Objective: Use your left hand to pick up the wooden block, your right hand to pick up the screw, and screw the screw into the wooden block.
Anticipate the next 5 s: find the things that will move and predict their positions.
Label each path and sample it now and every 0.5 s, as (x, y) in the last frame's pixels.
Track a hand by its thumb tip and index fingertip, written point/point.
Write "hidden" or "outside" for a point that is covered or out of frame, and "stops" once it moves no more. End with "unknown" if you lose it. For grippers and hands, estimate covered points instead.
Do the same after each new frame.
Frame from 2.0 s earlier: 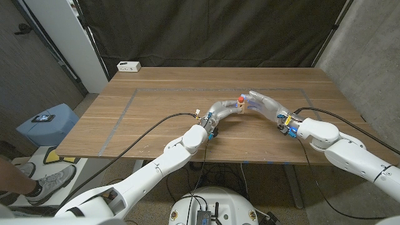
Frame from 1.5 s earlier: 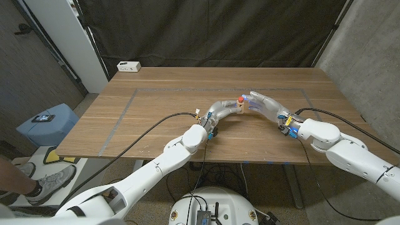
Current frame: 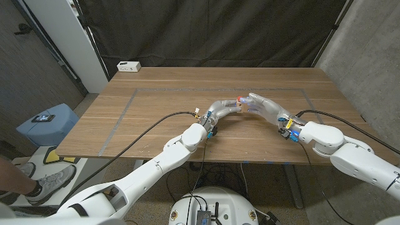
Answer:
right robot hand: (249, 94)/(239, 99) (249, 94)/(239, 99) (255, 91)/(244, 96) (257, 90)/(247, 94) (256, 90)/(247, 94) (253, 91)/(244, 94) (252, 91)/(242, 95) stops

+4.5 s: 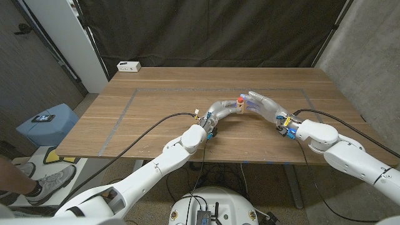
right robot hand: (249, 92)/(241, 95) (250, 93)/(241, 96) (250, 94)/(242, 98) (249, 96)/(240, 100) (248, 98)/(238, 103) (248, 98)/(238, 103) (252, 95)/(242, 100) (255, 92)/(246, 96) (257, 91)/(247, 95) (254, 92)/(245, 95) (252, 92)/(243, 95)

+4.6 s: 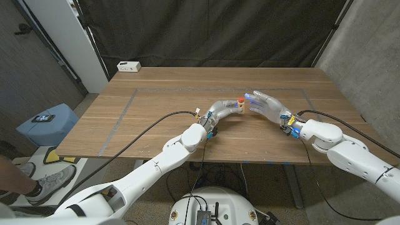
right robot hand: (254, 92)/(244, 95) (252, 92)/(243, 96) (250, 93)/(241, 96) (249, 93)/(241, 96) (250, 94)/(241, 97) (251, 95)/(242, 98) (251, 96)/(242, 100) (250, 97)/(240, 102) (248, 97)/(237, 102) (248, 97)/(237, 102) (252, 96)/(242, 101)

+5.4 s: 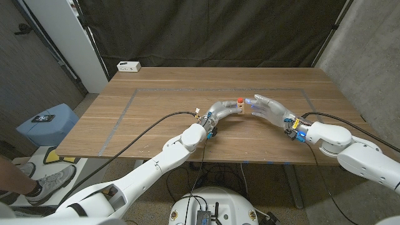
right robot hand: (254, 96)/(245, 101) (256, 94)/(247, 98) (254, 94)/(245, 97) (251, 92)/(243, 96) (248, 91)/(240, 94) (247, 92)/(240, 94) (247, 92)/(240, 94) (248, 92)/(241, 94) (249, 92)/(242, 95) (249, 94)/(242, 97) (248, 95)/(241, 98)

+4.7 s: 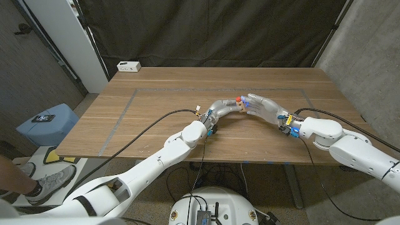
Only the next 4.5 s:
robot's right hand: (243, 96) (243, 96) (244, 97) (246, 96) (248, 93) (249, 92) (250, 92) (250, 92) (249, 93) (246, 93)

